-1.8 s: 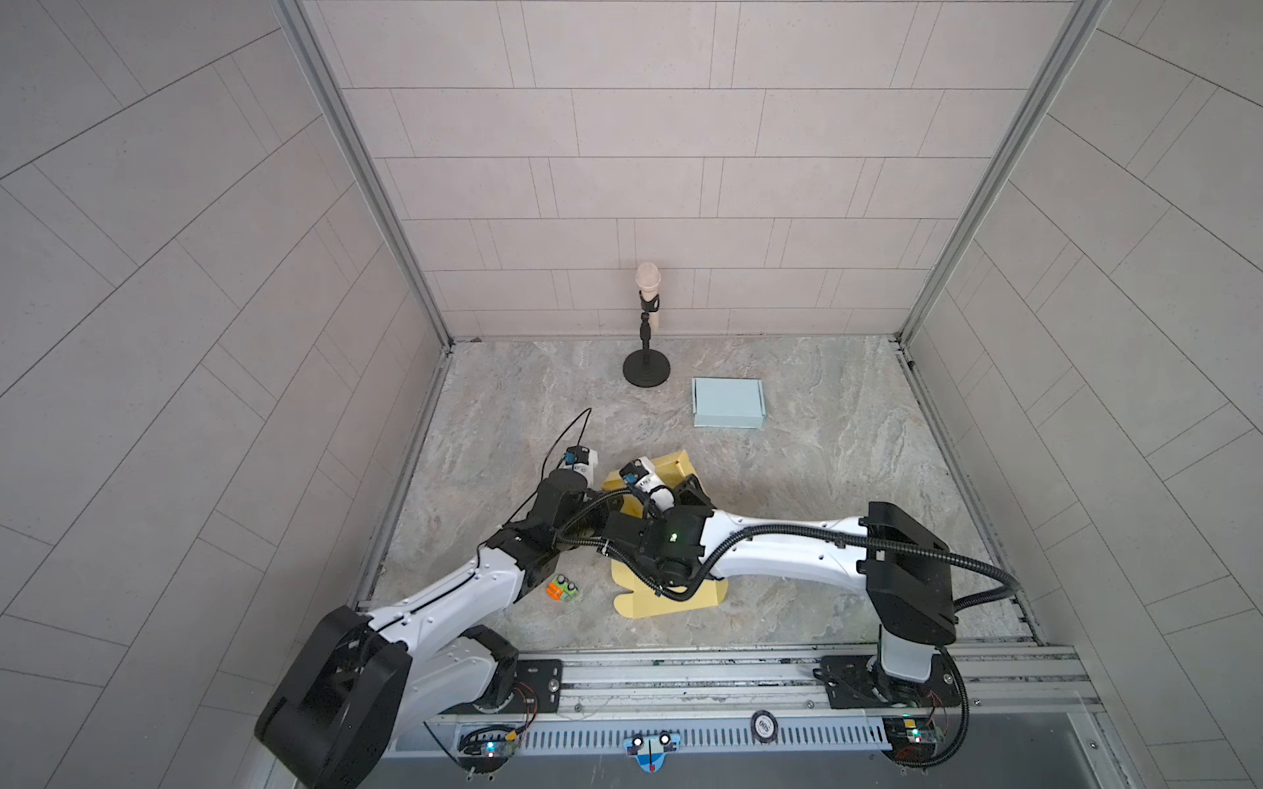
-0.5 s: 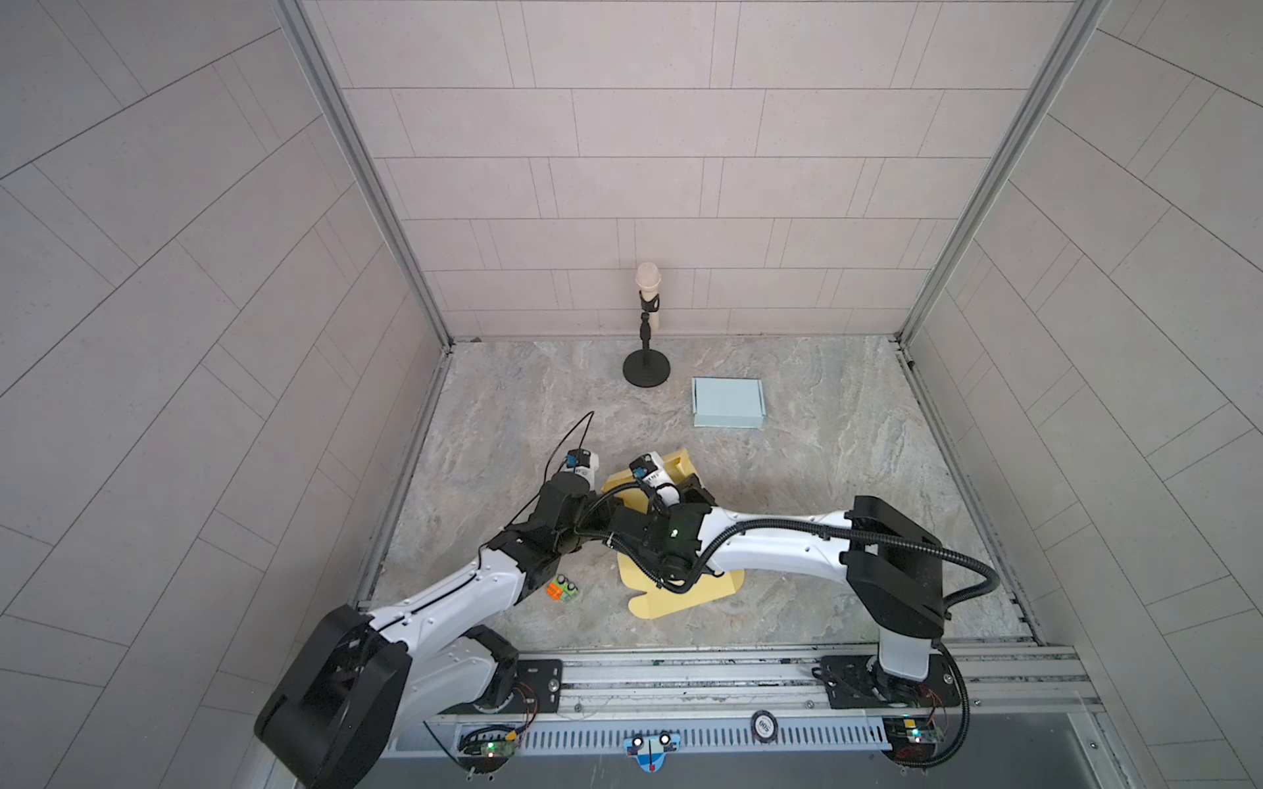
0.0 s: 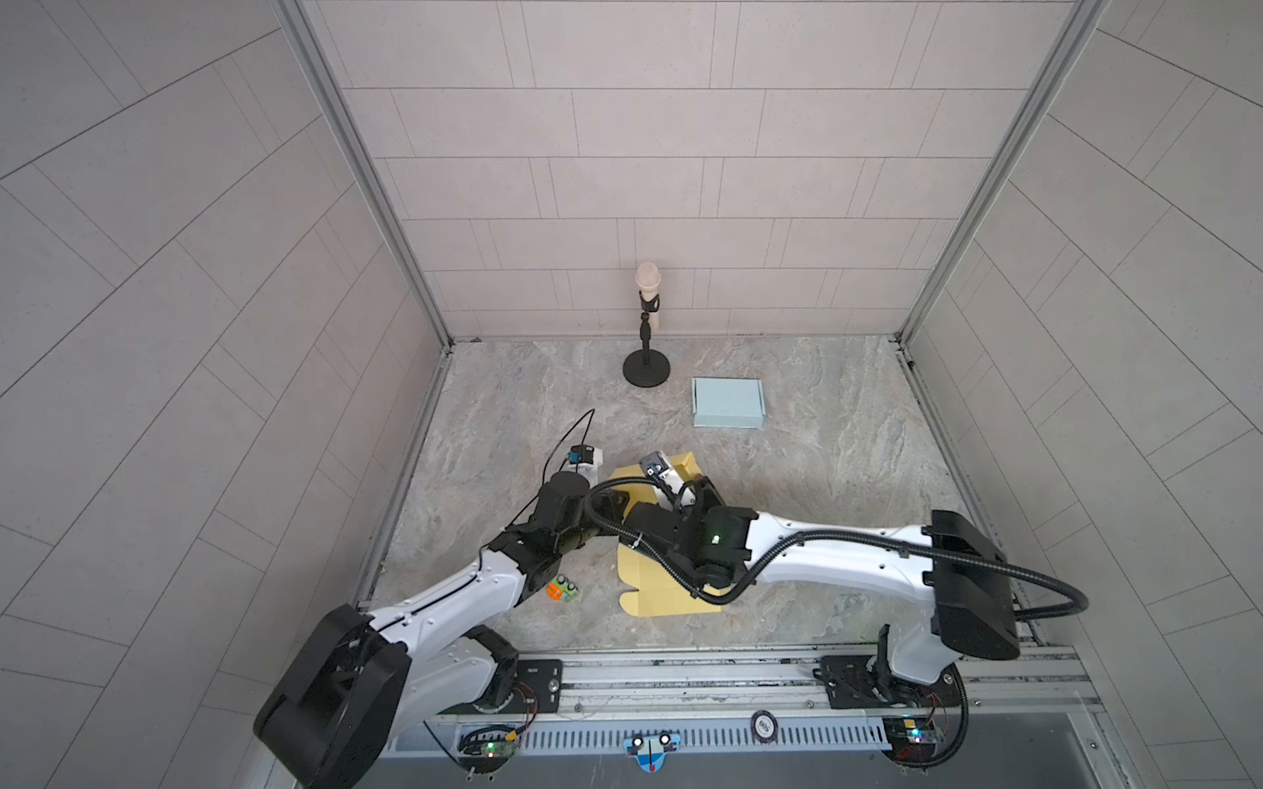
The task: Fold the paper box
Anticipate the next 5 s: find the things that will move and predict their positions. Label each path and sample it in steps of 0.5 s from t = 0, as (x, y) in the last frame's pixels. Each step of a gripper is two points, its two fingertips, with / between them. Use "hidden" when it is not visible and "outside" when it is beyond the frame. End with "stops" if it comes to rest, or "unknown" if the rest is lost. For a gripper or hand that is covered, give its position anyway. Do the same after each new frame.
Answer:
yellow paper box: (663, 537) (663, 548) (663, 560) (661, 565) (656, 568) (649, 570) (643, 574) stops
left gripper: (629, 495)/(624, 525) (631, 498)/(624, 530) (636, 505)/(628, 538) stops
right gripper: (663, 507)/(679, 493) (679, 499)/(697, 503) (692, 494)/(707, 502) (671, 499)/(685, 503) (660, 508)/(674, 510) (654, 516)/(668, 518) (651, 525)/(665, 527) stops

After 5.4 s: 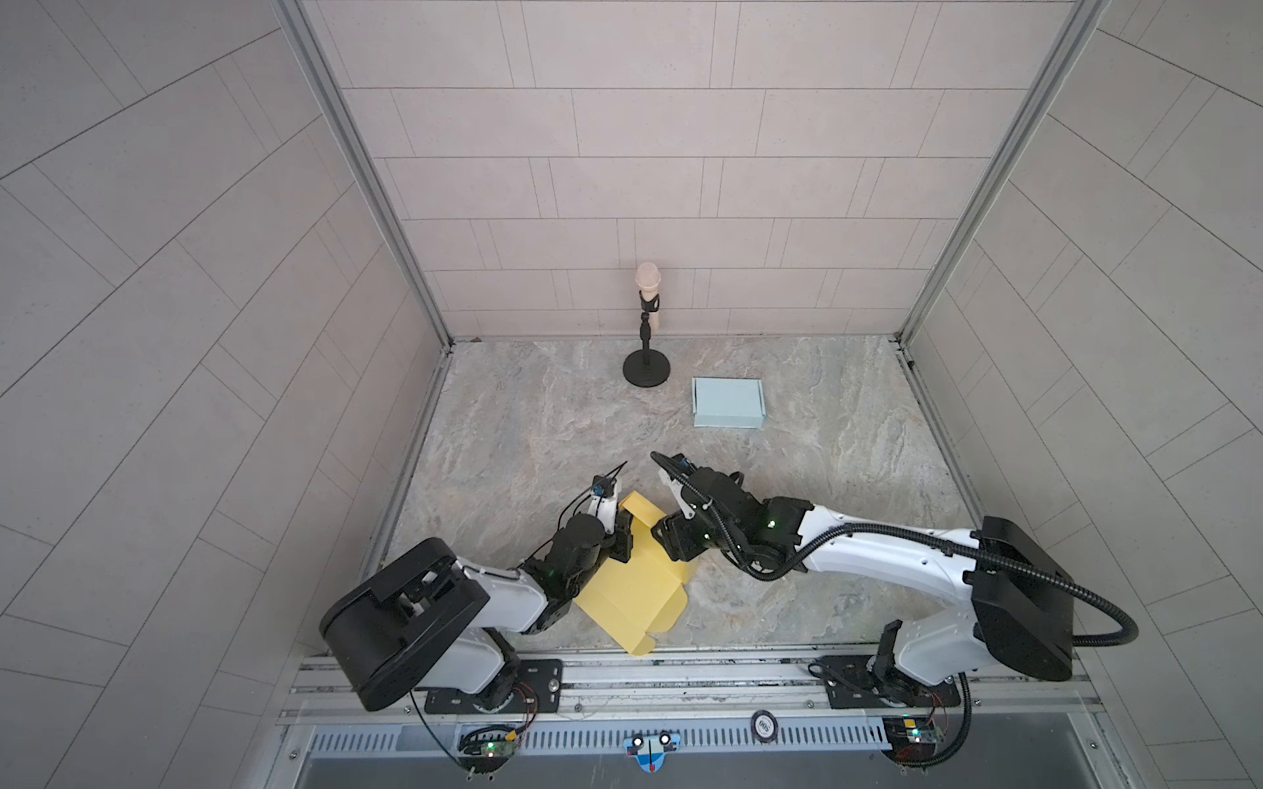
yellow paper box: (637, 572) (639, 570) (639, 572) (641, 570) (646, 559) (651, 544) (651, 537) (654, 533) (651, 537) stops
left gripper: (629, 511)/(631, 546) (629, 513)/(624, 552) (624, 519)/(614, 562) (621, 520)/(611, 565) (623, 513)/(612, 557) (628, 505)/(618, 546) (626, 516)/(616, 552) (635, 515)/(623, 548) (656, 499)/(641, 531) (661, 485)/(645, 518) (661, 480)/(645, 515)
right gripper: (651, 527)/(663, 529) (641, 519)/(655, 523) (641, 521)/(655, 523) (649, 516)/(662, 520) (666, 510)/(677, 519) (685, 503)/(691, 515) stops

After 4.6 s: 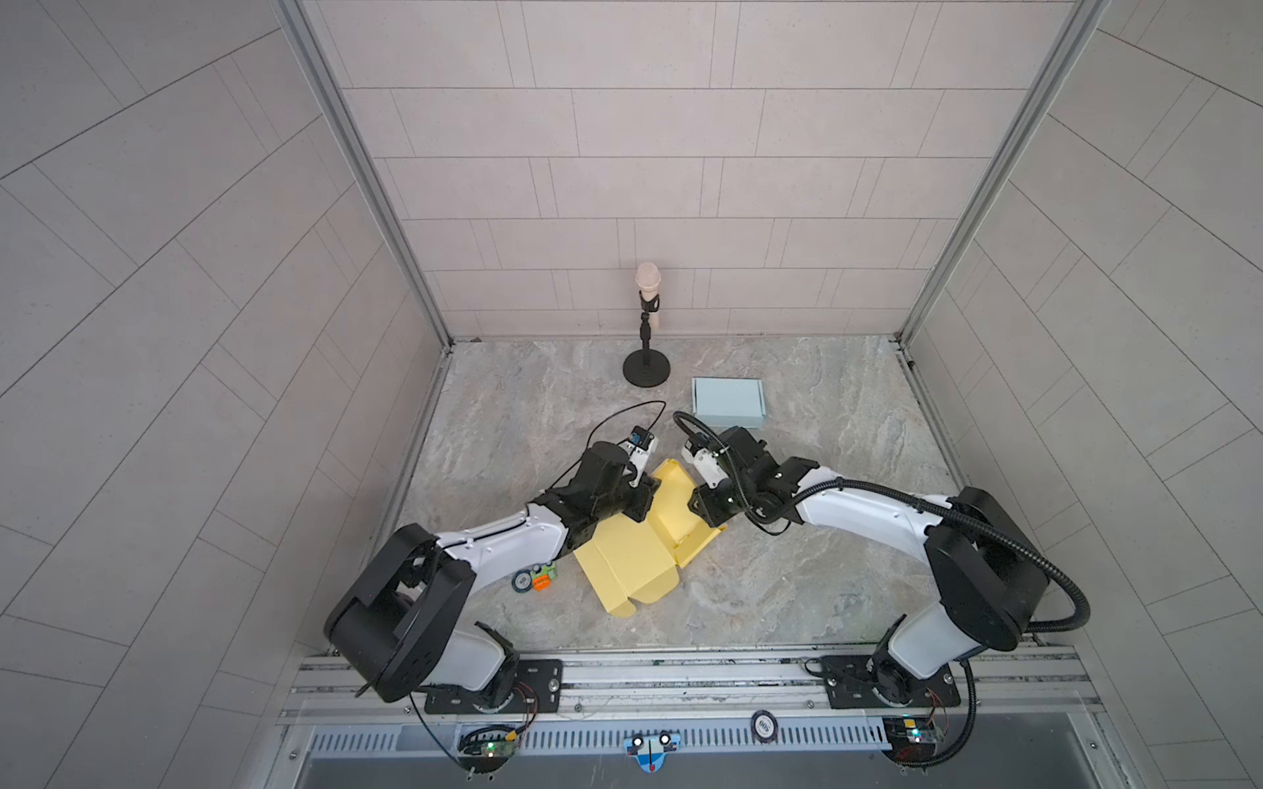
yellow paper box: (645, 540) (643, 542) (655, 548) (661, 548) (667, 547) (674, 546) (682, 548) (694, 549) stops
left gripper: (661, 481)/(645, 515) (661, 479)/(645, 515) (663, 491)/(651, 525) (657, 493)/(652, 526) (651, 495)/(653, 527) (646, 497)/(654, 529) (653, 497)/(661, 527) (661, 501)/(668, 529) stops
right gripper: (689, 499)/(695, 511) (687, 503)/(695, 513) (687, 501)/(695, 511) (694, 503)/(702, 514) (702, 505)/(709, 518) (709, 507)/(716, 521) (711, 506)/(718, 521) (715, 504)/(721, 521) stops

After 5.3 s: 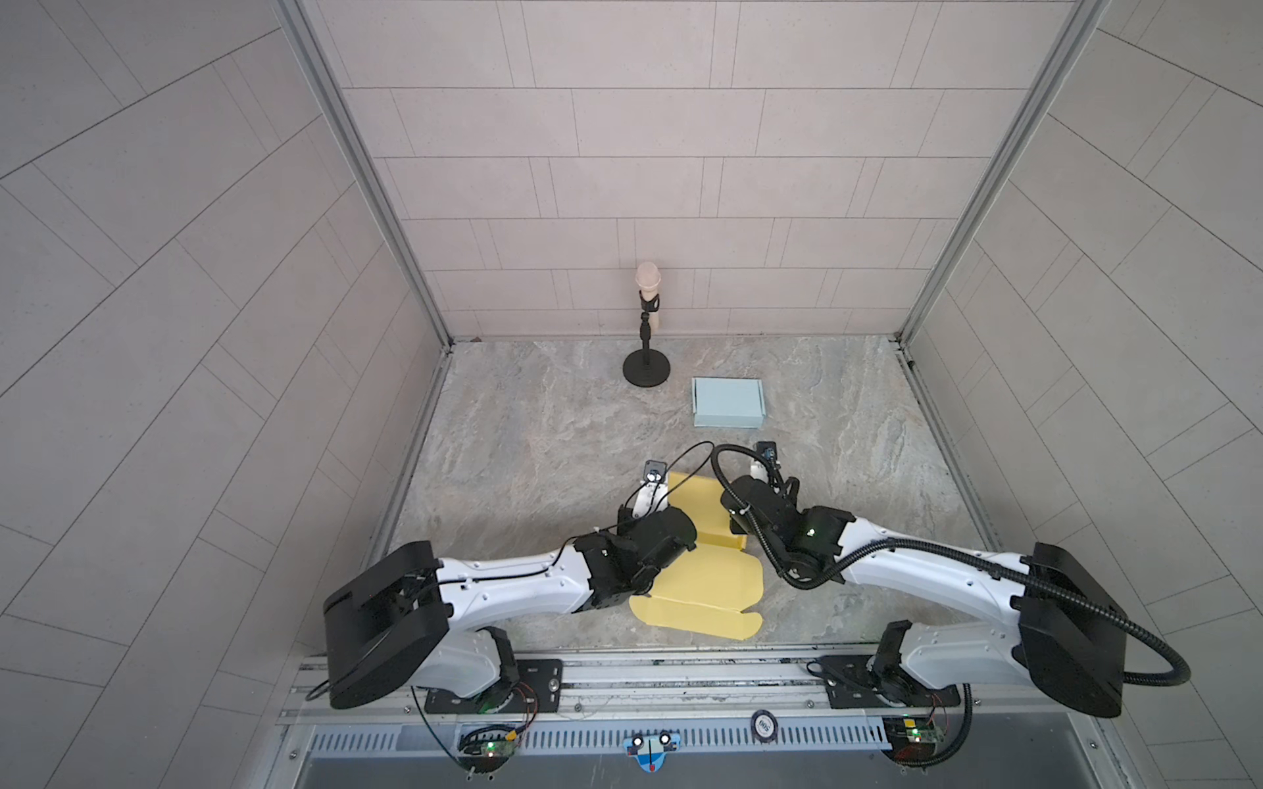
yellow paper box: (699, 554) (692, 551) (686, 548) (683, 547) (680, 547) (675, 551) (681, 559) (682, 547) (683, 536) stops
left gripper: (669, 505)/(675, 531) (679, 499)/(675, 526) (689, 498)/(676, 524) (696, 506)/(681, 531) (703, 514)/(685, 536) (705, 509)/(685, 530) (708, 507)/(689, 528) stops
right gripper: (726, 499)/(734, 523) (739, 489)/(744, 520) (753, 481)/(756, 517) (770, 478)/(773, 512) (785, 475)/(789, 507) (783, 470)/(787, 503) (779, 470)/(785, 504) (773, 456)/(778, 489) (767, 443)/(771, 476) stops

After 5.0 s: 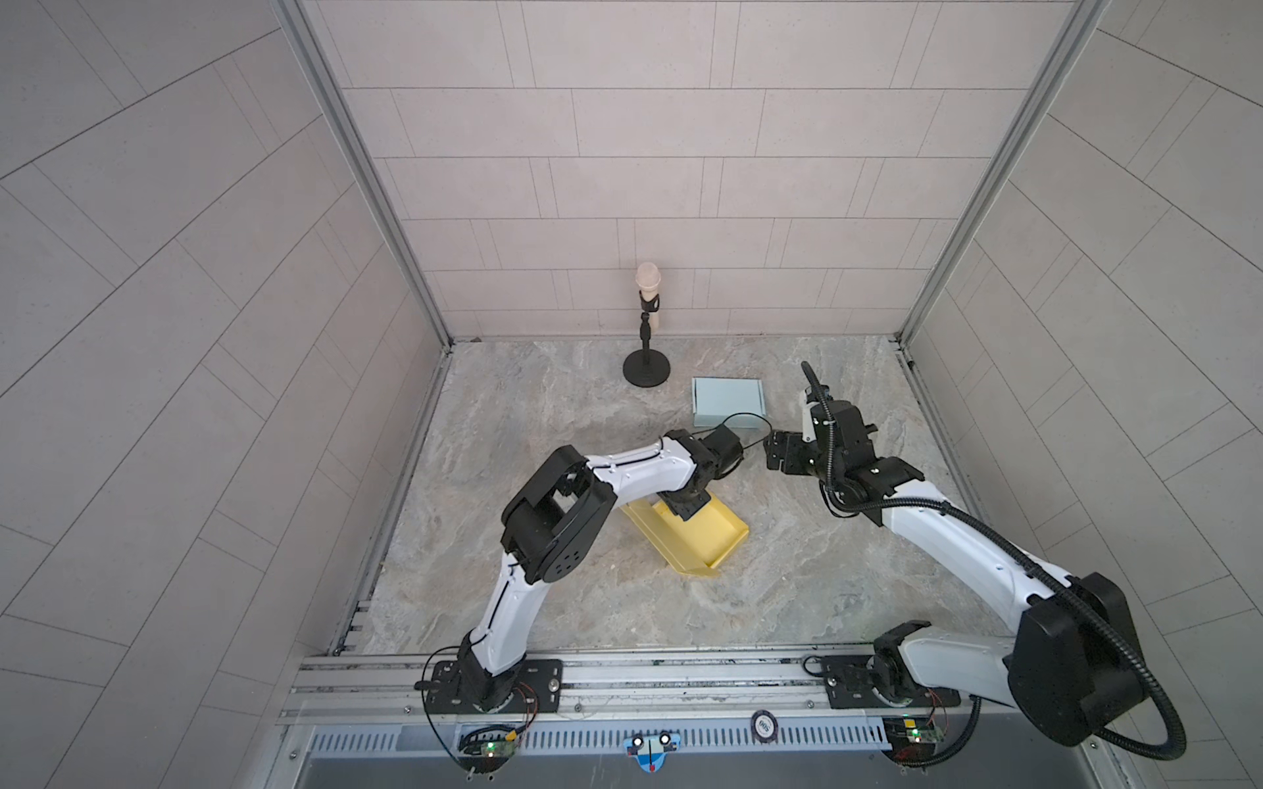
left gripper: (708, 499)/(687, 519) (710, 497)/(689, 519) (705, 481)/(685, 505) (675, 432)/(663, 469) (655, 506)/(650, 541) (665, 515)/(660, 548) (668, 513)/(663, 545) (667, 506)/(662, 536) (665, 497)/(661, 525) (677, 481)/(663, 512) (683, 473)/(659, 505)
right gripper: (766, 436)/(770, 467) (764, 434)/(768, 466) (764, 434)/(766, 467) (748, 442)/(754, 471) (728, 446)/(739, 471) (726, 454)/(737, 478) (731, 454)/(743, 479) (733, 455)/(745, 481) (734, 458)/(746, 483) (726, 468)/(748, 499) (718, 477)/(748, 511)

